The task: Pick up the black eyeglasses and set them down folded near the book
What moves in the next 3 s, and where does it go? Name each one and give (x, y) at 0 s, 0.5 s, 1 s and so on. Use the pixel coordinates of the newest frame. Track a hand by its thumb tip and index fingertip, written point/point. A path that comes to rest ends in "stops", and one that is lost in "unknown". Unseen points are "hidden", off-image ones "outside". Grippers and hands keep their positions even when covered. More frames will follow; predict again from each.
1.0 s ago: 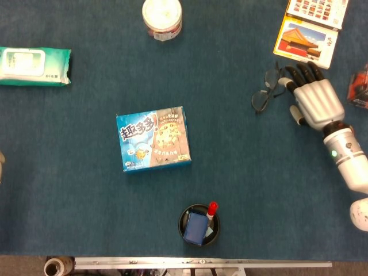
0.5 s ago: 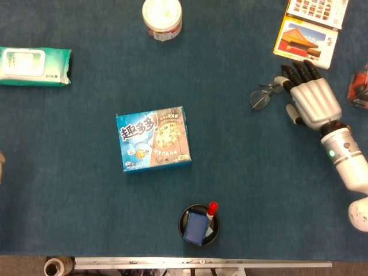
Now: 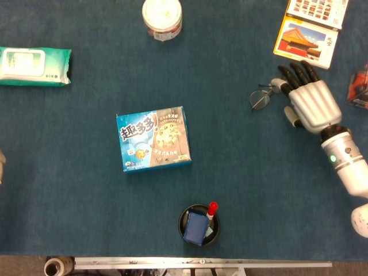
black eyeglasses: (268, 93) (270, 93) (272, 92) (275, 93) stops
right robot hand: (272, 82)/(278, 67) (272, 86)/(279, 71) (273, 90)/(279, 75) (276, 93)/(282, 79) (275, 87)/(280, 72) outside outside

